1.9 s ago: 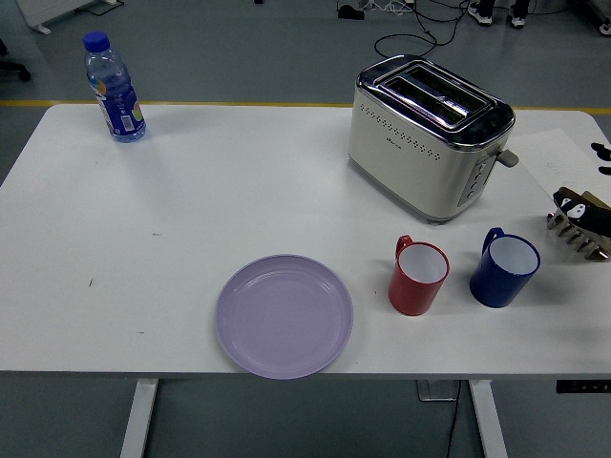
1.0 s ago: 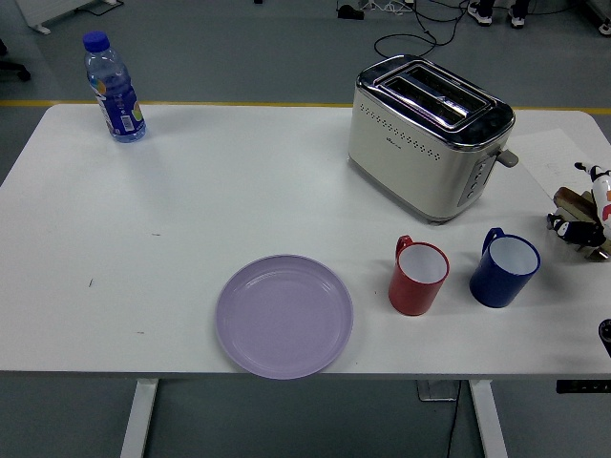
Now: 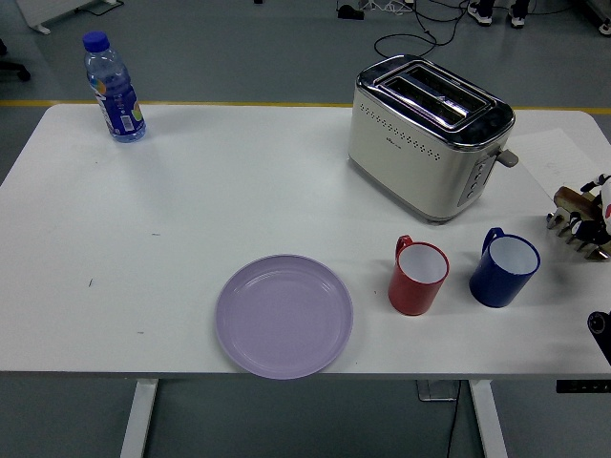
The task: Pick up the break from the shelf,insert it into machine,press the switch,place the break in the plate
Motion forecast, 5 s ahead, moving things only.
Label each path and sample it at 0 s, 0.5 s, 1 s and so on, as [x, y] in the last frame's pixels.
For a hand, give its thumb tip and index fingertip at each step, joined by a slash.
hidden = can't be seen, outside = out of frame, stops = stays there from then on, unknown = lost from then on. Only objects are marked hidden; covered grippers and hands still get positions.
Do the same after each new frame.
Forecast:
slice of bread: [580, 218] [585, 211] [607, 173] [604, 86] [533, 53] [470, 40] [449, 54] [442, 61] [439, 70] [430, 89] [423, 99]
five-fingered robot hand: [573, 214]/[582, 190] [592, 199]/[601, 183] outside outside outside [485, 4]/[496, 1] [458, 23]/[469, 15] [451, 31]/[462, 22] [447, 43]/[455, 29] [433, 60]/[443, 29] [440, 62]/[453, 17]

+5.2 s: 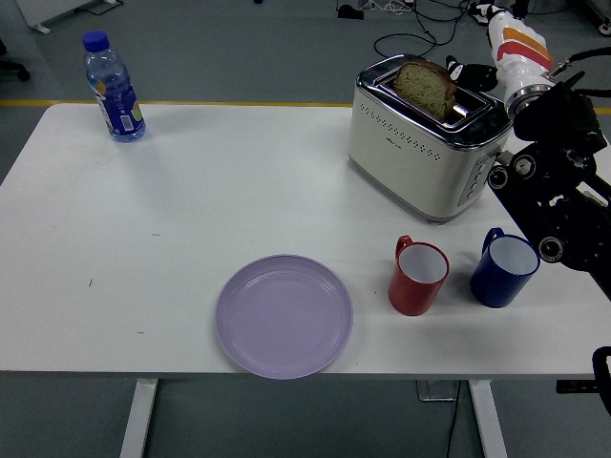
slice of bread: [421, 99] [421, 99] [421, 99] [421, 99] [421, 99] [421, 99] [421, 99] [420, 109] [418, 118] [419, 108] [420, 98]
grey toaster lever: [507, 158] [507, 158] [507, 158] [507, 158] [507, 158] [507, 158] [507, 158] [501, 170] [495, 181] [502, 170] [507, 158]
five-fingered robot hand: [450, 58]/[463, 10] [534, 76]/[539, 45] [558, 116]/[550, 99] [538, 156]/[527, 145] [527, 165]/[515, 155] [529, 166]/[517, 155] [528, 160]/[516, 151] [514, 177]/[501, 169] [508, 190]/[495, 182] [523, 190]/[512, 182] [548, 180]/[539, 171]

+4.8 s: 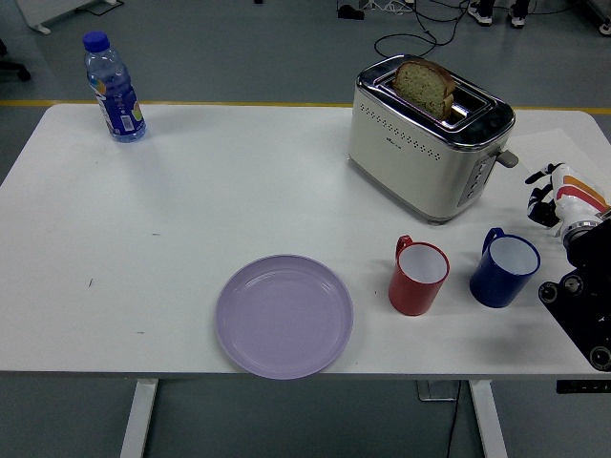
five-fingered robot hand: [537, 189]/[527, 181] [565, 166]/[557, 156] [529, 115]/[558, 76] [461, 90]/[486, 45] [411, 77]/[432, 31] [407, 78]/[427, 33] [399, 81]/[421, 40] [412, 83]/[427, 49] [420, 88]/[430, 59] [423, 90]/[437, 69] [422, 78]/[434, 58]

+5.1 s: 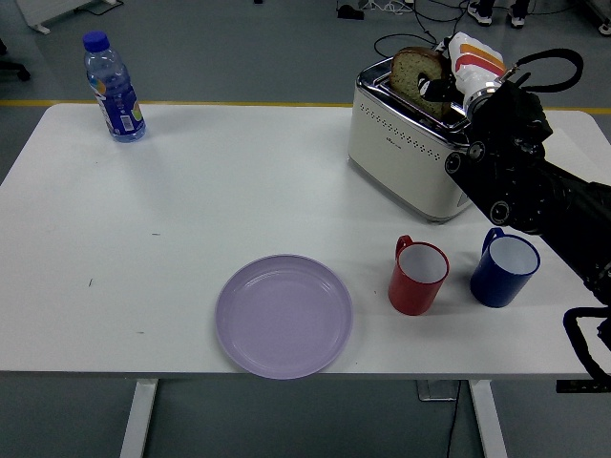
slice of bread: [418, 90] [426, 60] [439, 26] [421, 32] [351, 146] [303, 252] [282, 290] [282, 298] [289, 293] stops
five-fingered robot hand: [422, 75]/[433, 55] [434, 39]/[446, 23] [456, 10]/[467, 4] [441, 7]/[457, 0] [371, 120]/[387, 102] [320, 225]/[338, 207] [296, 263]/[313, 245] [294, 272]/[311, 252] [297, 269]/[308, 246] [293, 267]/[293, 238] [287, 258]/[290, 210]

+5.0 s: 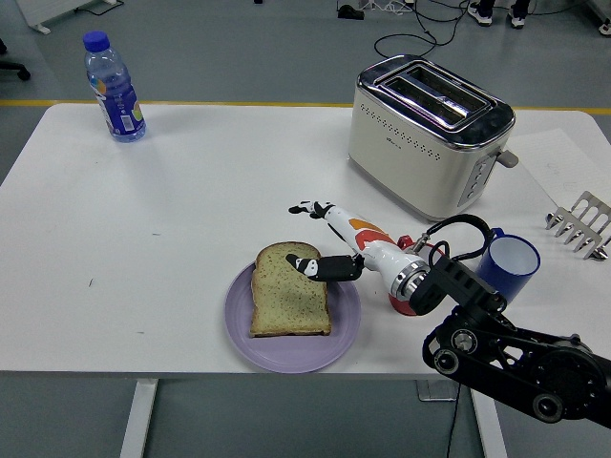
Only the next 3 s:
five-fingered robot hand: [287, 258]/[290, 210] [281, 171]/[281, 102] [473, 63]/[467, 38] [588, 78]/[601, 60] outside outside outside

